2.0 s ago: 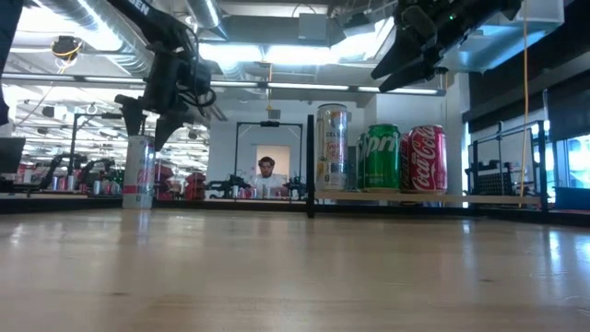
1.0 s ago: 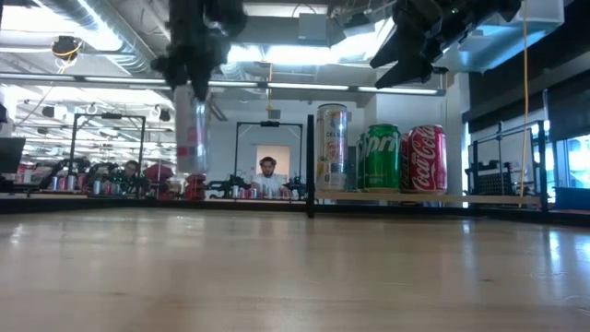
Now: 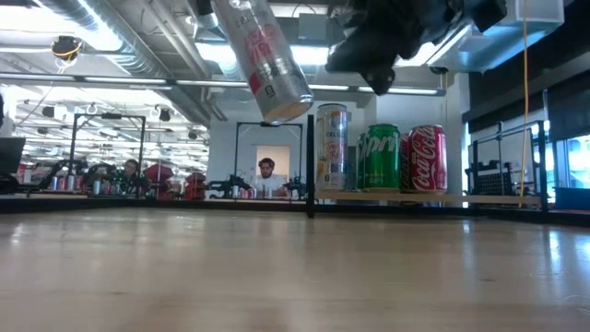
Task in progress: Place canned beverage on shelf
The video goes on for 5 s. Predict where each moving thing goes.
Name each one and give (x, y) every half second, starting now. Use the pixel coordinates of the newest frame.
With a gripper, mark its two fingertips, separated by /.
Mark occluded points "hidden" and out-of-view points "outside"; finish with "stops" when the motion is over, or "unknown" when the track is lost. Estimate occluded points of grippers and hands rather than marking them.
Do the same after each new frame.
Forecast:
silver Celsius Peach Vibe can: (262, 51) (263, 47) (279, 65) (272, 140) stops
robot's left gripper: (243, 26)/outside (258, 15)/outside (278, 30)/outside (270, 98)/(274, 71) (269, 96)/(272, 59) (235, 40)/outside (219, 99)/(208, 67) (237, 112)/(230, 80) (236, 112)/(231, 78) (237, 112)/(231, 78) (241, 106)/(237, 70)
robot's right gripper: (328, 58)/(328, 64) (303, 92)/(303, 93) (314, 115)/(314, 116) (349, 118)/(349, 119) (324, 70)/(327, 101) (346, 25)/(344, 76) outside/(321, 47) (311, 63)/(317, 101) (306, 62)/(312, 107) (325, 3)/(322, 77) outside/(300, 66)

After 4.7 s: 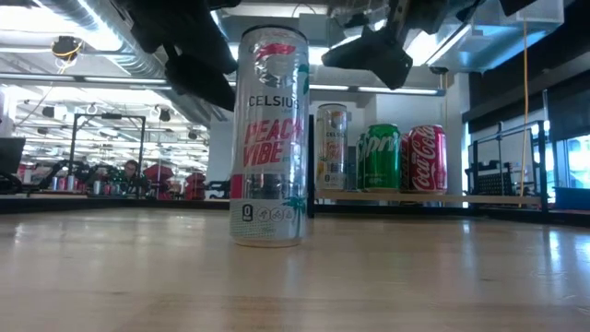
silver Celsius Peach Vibe can: (271, 136) (275, 137) (279, 137) (294, 129) (372, 78) (434, 64) (484, 63) (497, 83) (490, 123) (476, 136) (462, 148)
robot's left gripper: (238, 110)/(233, 75) (242, 112)/(239, 77) (244, 119)/(240, 86) (240, 103)/(230, 62) (214, 59)/(203, 9) (215, 58)/(203, 6) (216, 57)/(204, 5) (225, 61)/(222, 21) (229, 63)/(230, 25) stops
robot's right gripper: outside/(322, 53) (286, 11)/(291, 77) (256, 40)/(268, 90) (260, 69)/(272, 95) (342, 21)/(350, 42) (427, 18)/(433, 34) (467, 25)/(476, 39) (481, 40)/(492, 49) (468, 88)/(482, 94) (445, 94)/(459, 99) (433, 123)/(445, 129)

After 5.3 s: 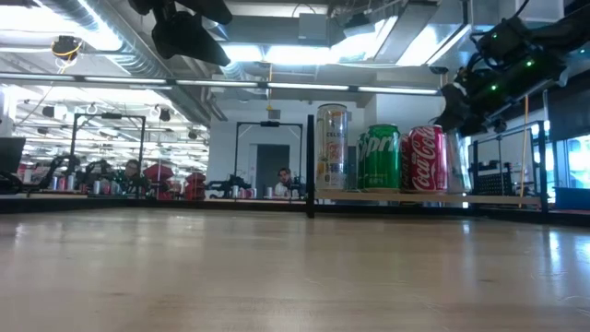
robot's left gripper: (229, 63)/(229, 26) (229, 63)/(229, 25) (243, 30)/outside outside outside outside outside outside outside outside outside
robot's right gripper: (431, 129)/(442, 135) (429, 115)/(450, 124) (439, 8)/(445, 38) outside outside outside/(372, 15) outside/(372, 17) outside/(372, 18) outside/(372, 18) outside/(372, 18) outside/(408, 2)

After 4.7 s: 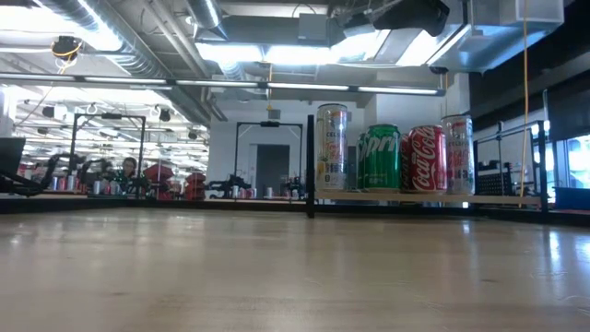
silver Celsius Peach Vibe can: hidden hidden (360, 55) (404, 81) (433, 91) (432, 129) (399, 161) (361, 206) (359, 204) (362, 195) hidden
robot's left gripper: outside outside (310, 19)/outside (369, 58)/(399, 10) (403, 49)/(437, 3) (392, 95)/(424, 64) (401, 83)/(438, 38) (297, 49)/outside (168, 109)/(169, 75) (183, 123)/(187, 86) outside
robot's right gripper: outside/(376, 20) outside/(454, 13) outside/(587, 67) (567, 65)/(525, 94) (511, 141)/(493, 149) (542, 144)/(494, 171) (538, 97)/(478, 137) (490, 91)/(439, 126) (396, 201)/(366, 206) (388, 186)/(377, 192) outside

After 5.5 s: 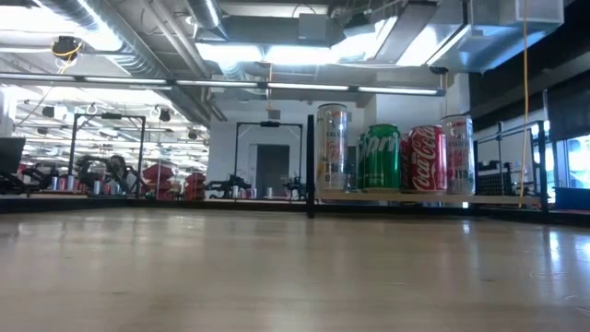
silver Celsius Peach Vibe can: hidden hidden hidden hidden hidden (455, 13) (484, 77) (478, 129) (466, 147) (467, 149) (475, 151)
robot's right gripper: outside outside outside outside outside outside (453, 41)/(469, 50) (446, 93)/(461, 97) (436, 115)/(451, 118) (437, 119)/(453, 121) (433, 103)/(455, 108)

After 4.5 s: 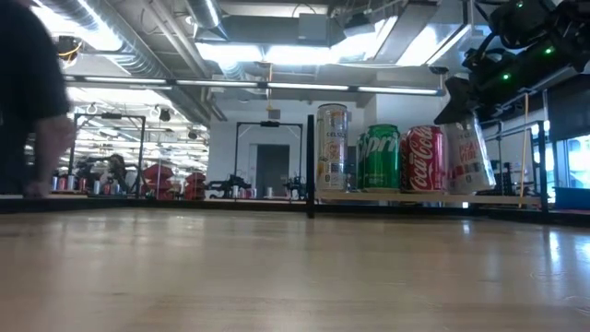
robot's left gripper: outside outside outside outside (193, 32)/(192, 31) (181, 42)/(180, 41) (151, 43)/(150, 42) (137, 61)/(136, 60) (139, 81)/(137, 80) stops
robot's right gripper: (437, 119)/(453, 121) (433, 103)/(455, 108) (411, 6)/(411, 30) outside (450, 9)/(449, 13) (466, 30)/(464, 33) (471, 54)/(469, 57) (471, 80)/(469, 83) (466, 95)/(465, 98) stops

